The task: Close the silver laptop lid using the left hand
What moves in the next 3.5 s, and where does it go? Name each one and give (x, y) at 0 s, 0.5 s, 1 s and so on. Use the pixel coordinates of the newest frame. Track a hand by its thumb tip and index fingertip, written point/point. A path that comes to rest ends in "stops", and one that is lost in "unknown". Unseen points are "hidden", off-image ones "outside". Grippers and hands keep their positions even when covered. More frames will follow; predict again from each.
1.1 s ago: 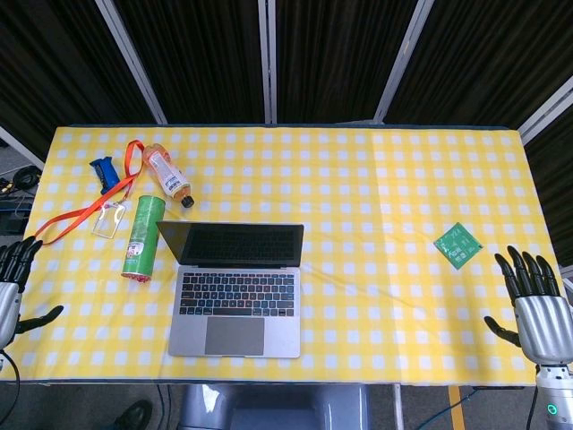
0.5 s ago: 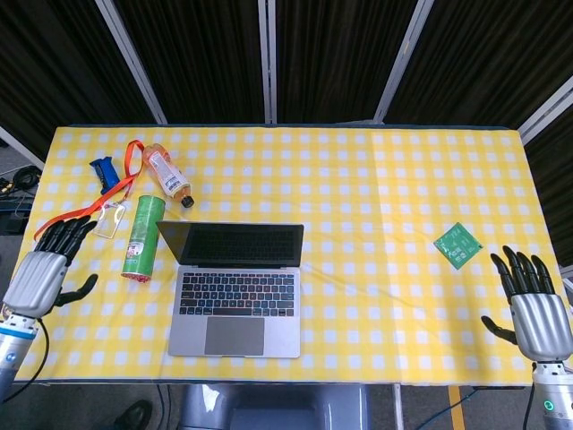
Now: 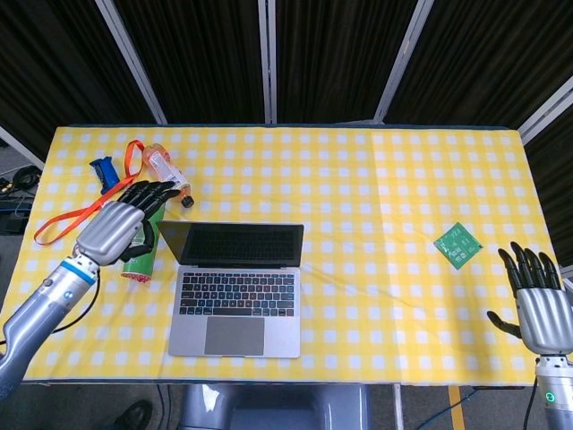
silver laptop: (235, 288) (235, 288) (235, 297) (235, 312) stops
left hand: (146, 221)/(179, 192) (167, 219)/(198, 204) (168, 240)/(201, 232) (170, 274)/(205, 269) (178, 303)/(211, 300) (194, 320)/(221, 322) (202, 335)/(225, 340) (202, 340)/(225, 346)

